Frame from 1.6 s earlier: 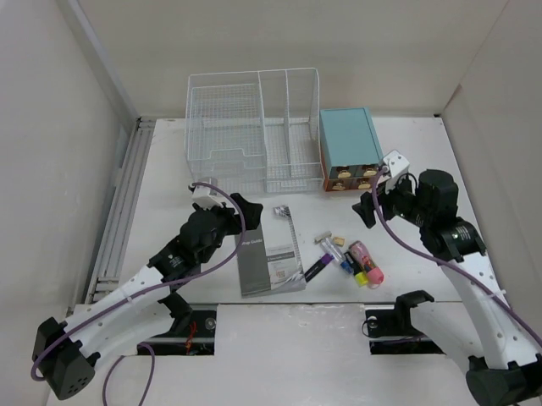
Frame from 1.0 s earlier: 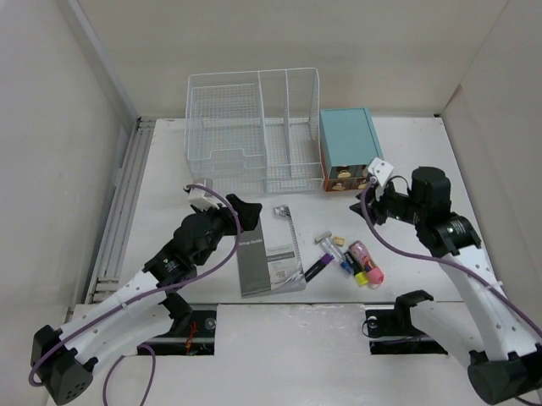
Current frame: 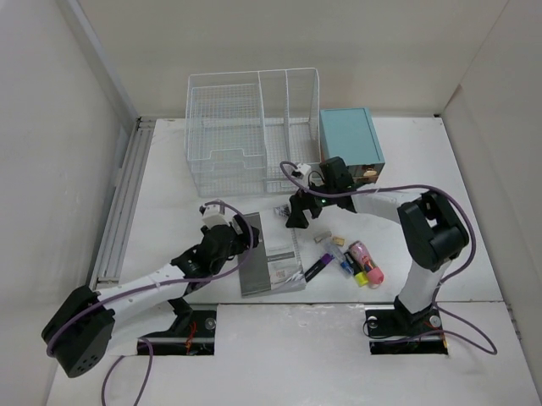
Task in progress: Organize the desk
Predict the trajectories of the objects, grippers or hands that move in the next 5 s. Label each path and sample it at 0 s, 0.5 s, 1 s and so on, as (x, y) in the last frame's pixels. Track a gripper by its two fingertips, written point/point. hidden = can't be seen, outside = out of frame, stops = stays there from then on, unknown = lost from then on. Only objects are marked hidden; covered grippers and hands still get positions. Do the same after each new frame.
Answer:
grey and white setup guide booklet: (269, 251) (272, 252) (274, 253) (278, 250) (287, 237) (287, 240) (289, 238) (285, 214) (291, 214) (292, 208) (292, 208)
purple and black highlighter: (318, 268) (319, 267) (320, 266) (321, 264) (322, 255) hidden (324, 254) stops
robot's left gripper: (235, 236)/(257, 229) (240, 241)/(259, 237) (246, 239)/(264, 235) (233, 239)/(259, 232) (242, 247)/(264, 244) (262, 237)/(276, 241) (273, 241)/(275, 242) (273, 221)/(275, 223) (279, 222)/(281, 225) (282, 217)/(283, 220) (279, 214)/(280, 217)
robot's right gripper: (285, 224)/(296, 209) (275, 228)/(286, 215) (277, 221)/(277, 220) (286, 213)/(287, 212) (293, 203)/(293, 201) (293, 206)/(293, 204) (294, 204)/(294, 202) (298, 202)/(298, 183) (306, 206)/(300, 186) (307, 211)/(296, 190) (304, 208)/(299, 198)

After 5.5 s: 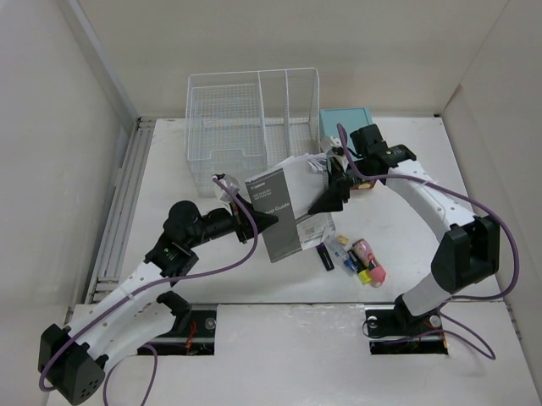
grey and white setup guide booklet: (290, 208) (293, 210) (295, 211) (298, 205) (306, 156) (302, 107) (301, 99) (310, 82) (301, 97) (298, 106) (297, 111)
robot's left gripper: (276, 213)/(277, 216) (277, 215)/(278, 218) (280, 215)/(281, 218) (267, 193)/(284, 213) (240, 184)/(263, 205) (227, 191)/(250, 212) stops
robot's right gripper: (307, 211)/(301, 198) (307, 208)/(302, 197) (307, 207)/(304, 199) (307, 204)/(305, 201) (318, 149)/(318, 146) (313, 93)/(316, 91) (303, 98)/(307, 97) (315, 79)/(318, 77) (301, 94)/(304, 93) (301, 97)/(304, 97) (296, 108)/(299, 107)

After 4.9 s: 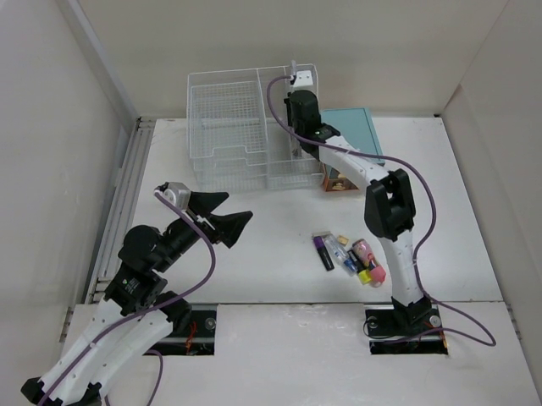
grey and white setup guide booklet: (296, 110) (301, 118) (310, 119) stops
clear drawer with gold knob: (342, 165) hidden (342, 165) (342, 165) (342, 165) (342, 165) (343, 169) (346, 179) (348, 187) stops
robot's left gripper: (229, 193)/(253, 211) (229, 192)/(253, 211) (249, 193)/(254, 196) (272, 203)/(287, 208) (277, 214)/(296, 220) (276, 217)/(294, 223) (275, 217)/(294, 223) (275, 216)/(293, 222) (274, 215)/(292, 221) (273, 217)/(291, 223) (271, 220)/(289, 226)
robot's right gripper: (297, 107)/(300, 107) (291, 119)/(307, 116) (316, 103)/(316, 103) (341, 157)/(353, 152) (341, 182)/(353, 184) (337, 170)/(349, 174) (335, 173)/(344, 176) (342, 199)/(352, 201) (342, 215)/(356, 212) (333, 190)/(347, 173) (368, 248)/(371, 233)

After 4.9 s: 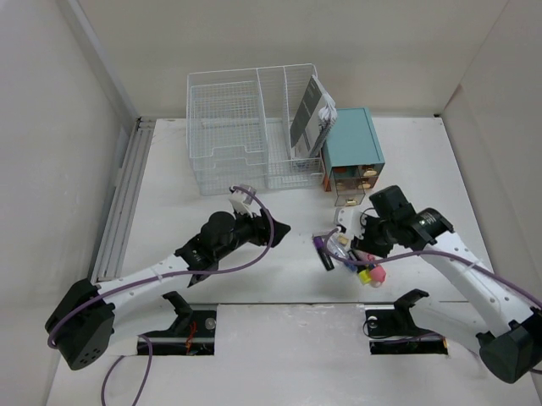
pink capped tube: (369, 261) (369, 261) (369, 261) (371, 261) (370, 261) (370, 261) (369, 261) (354, 221) (338, 181) hidden hidden
robot's right gripper: (367, 249)/(370, 234) (361, 251)/(363, 237) (362, 259)/(367, 245) (363, 263)/(372, 247) (355, 263)/(364, 246) (356, 262)/(363, 248) (355, 262)/(362, 250) (326, 206)/(333, 190) (322, 172)/(329, 154) (337, 171)/(340, 153) (335, 182)/(332, 164)

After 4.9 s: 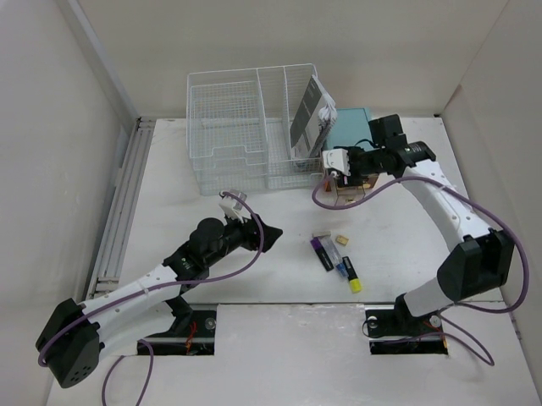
clear drawer with gold knob: (348, 187) (348, 187) (348, 187) (348, 187) (347, 184) (344, 171) hidden (342, 165) stops
robot's right gripper: (335, 179)/(334, 161) (336, 185)/(333, 168) (339, 185)/(334, 163) (337, 183)/(336, 178) (342, 204)/(342, 204) (340, 188)/(340, 188) (332, 178)/(332, 178) (361, 173)/(383, 155) (360, 173)/(374, 173) (360, 171)/(373, 174) (363, 177)/(374, 179)

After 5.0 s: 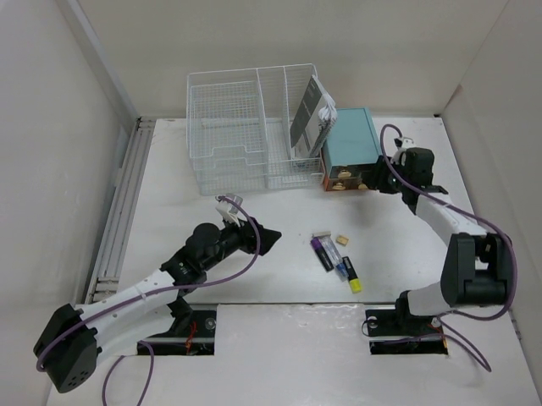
clear drawer with gold knob: (364, 180) (371, 189) (371, 192) stops
robot's right gripper: (364, 179)/(374, 180) (359, 204)/(382, 203) (354, 212)/(376, 205) (356, 210)/(377, 206) (364, 204)/(387, 207) (365, 199)/(389, 199) (330, 204)/(331, 202) (327, 236)/(338, 221) (332, 252)/(339, 238) (329, 257)/(337, 243) (324, 256)/(332, 244)

